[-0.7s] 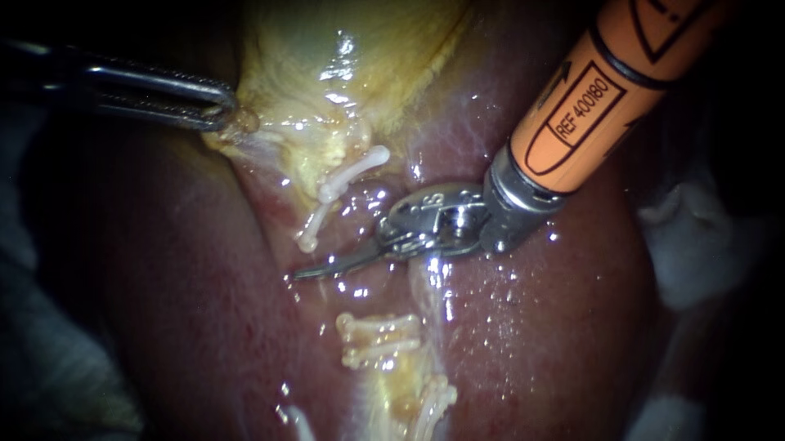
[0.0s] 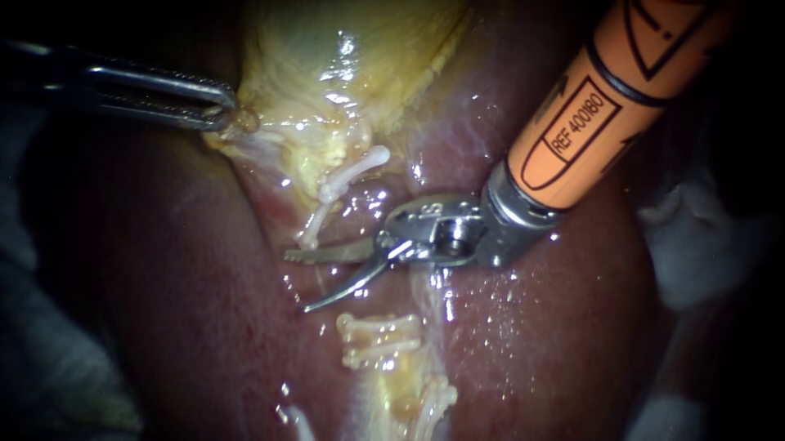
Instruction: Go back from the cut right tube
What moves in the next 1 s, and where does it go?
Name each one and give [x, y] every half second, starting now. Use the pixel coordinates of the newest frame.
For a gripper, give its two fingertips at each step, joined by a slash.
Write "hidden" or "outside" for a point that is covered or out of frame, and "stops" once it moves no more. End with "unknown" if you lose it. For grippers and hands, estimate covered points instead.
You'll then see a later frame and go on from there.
left gripper: [237, 99]/[226, 124] [237, 99]/[226, 124] [261, 114]/[248, 138]
right gripper: [283, 256]/[304, 309] [395, 220]/[396, 294] [448, 206]/[451, 281]

